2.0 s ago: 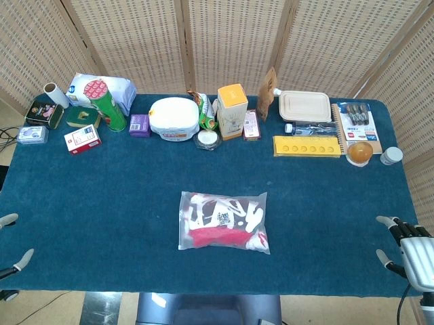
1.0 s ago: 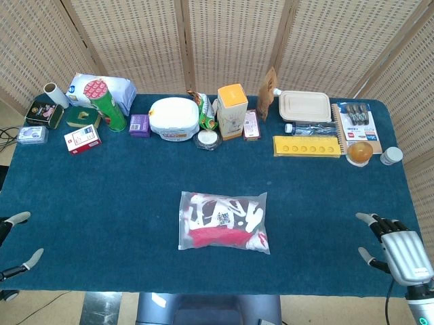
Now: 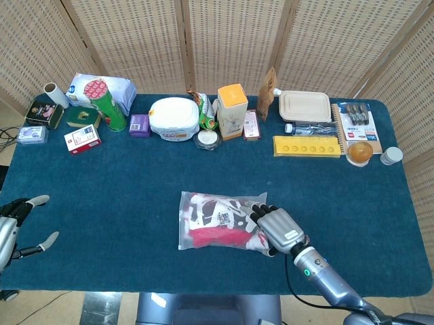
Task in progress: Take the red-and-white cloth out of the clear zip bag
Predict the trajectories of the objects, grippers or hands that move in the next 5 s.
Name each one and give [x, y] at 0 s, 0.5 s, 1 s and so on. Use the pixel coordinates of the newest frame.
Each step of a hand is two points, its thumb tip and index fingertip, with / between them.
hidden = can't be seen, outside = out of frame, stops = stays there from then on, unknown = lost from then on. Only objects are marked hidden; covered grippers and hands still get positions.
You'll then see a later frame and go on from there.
clear zip bag: [224, 221] [224, 221] [224, 221] [215, 221] [214, 227] [214, 227] [212, 232] [207, 237] [203, 238] stops
red-and-white cloth: [225, 221] [225, 221] [226, 221] [217, 221] [216, 229] [216, 230] [214, 234] [209, 239] [205, 240] stops
left robot hand: [58, 232]/[49, 197] [54, 231]/[43, 196] [49, 231]/[39, 197] [52, 231]/[43, 197] [60, 227]/[52, 192] [81, 218]/[79, 183] [111, 217]/[115, 184] [138, 219]/[145, 194] [159, 229]/[171, 204] [162, 230]/[178, 200] [167, 218]/[182, 199]
right robot hand: [261, 250]/[241, 208] [241, 248]/[220, 207] [239, 240]/[228, 208] [235, 241]/[218, 206] [233, 241]/[220, 210] [237, 240]/[226, 210] [239, 244]/[225, 212] [237, 249]/[221, 216] [234, 250]/[217, 217] stops

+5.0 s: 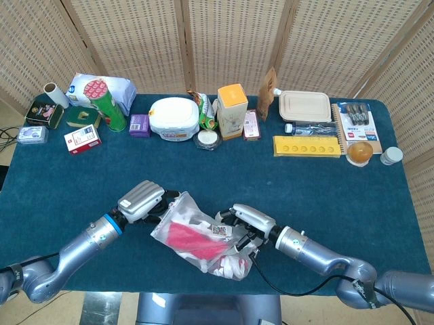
clear zip bag: [203, 237] [204, 236] [205, 236] [211, 229] [210, 233] stops
red-and-white cloth: [205, 239] [205, 236] [206, 236] stops
left robot hand: [167, 218]/[182, 199] [165, 211]/[174, 201] [167, 210]/[176, 202] [170, 217]/[179, 207] [170, 220]/[180, 208] [169, 219]/[178, 207] [169, 218]/[178, 206] [168, 219]/[177, 207] [168, 219]/[176, 207] [170, 219]/[177, 208] [172, 221]/[178, 210]
right robot hand: [234, 250]/[217, 218] [235, 247]/[218, 216] [236, 247]/[219, 216] [242, 242]/[224, 210] [250, 236]/[233, 197] [258, 246]/[247, 218] [262, 257]/[254, 236] [262, 263]/[248, 246] [260, 269]/[240, 256] [248, 269]/[230, 264] [232, 274]/[218, 270]

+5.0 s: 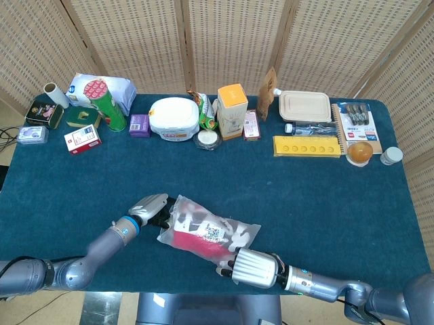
clear zip bag: [208, 235] [209, 236] [209, 236] [210, 237] [210, 236] [211, 231] [213, 226] [218, 219] [229, 209] [247, 202] [258, 195]
red-and-white cloth: [207, 234] [208, 234] [208, 234] [209, 235] [208, 235] [204, 230] [200, 223] [191, 216] [179, 201] [170, 192] [172, 193]
left robot hand: [172, 221]/[178, 210] [172, 221]/[179, 210] [172, 221]/[179, 210] [173, 221]/[180, 210] [172, 219]/[179, 209] [168, 215]/[175, 206] [161, 207]/[169, 200] [149, 198]/[157, 190] [138, 183]/[146, 174] [135, 175]/[144, 167] [140, 177]/[148, 167]
right robot hand: [232, 274]/[218, 270] [230, 274]/[218, 269] [229, 274]/[219, 272] [229, 275]/[220, 273] [230, 273]/[221, 272] [238, 268]/[230, 264] [245, 256]/[238, 253] [251, 248]/[243, 244] [261, 236]/[254, 232] [279, 226]/[272, 221] [290, 217]/[283, 212]

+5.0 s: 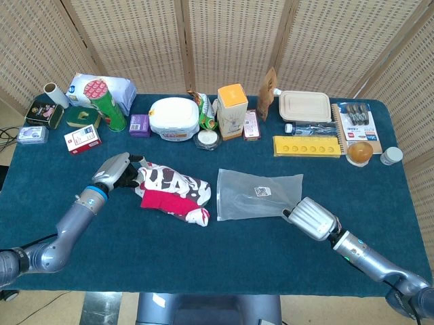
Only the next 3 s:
clear zip bag: [258, 195] [245, 190] [241, 191] stops
left robot hand: [140, 177]/[148, 167] [136, 191]/[145, 161] [126, 193]/[129, 149] [107, 195]/[108, 153] [76, 208]/[71, 165] [39, 241]/[26, 197] [28, 263]/[12, 220]
right robot hand: [290, 217]/[283, 212] [290, 218]/[276, 203] [294, 228]/[274, 196] [296, 221]/[283, 179] [320, 217]/[317, 171] [352, 220]/[363, 174] [370, 236]/[388, 192]

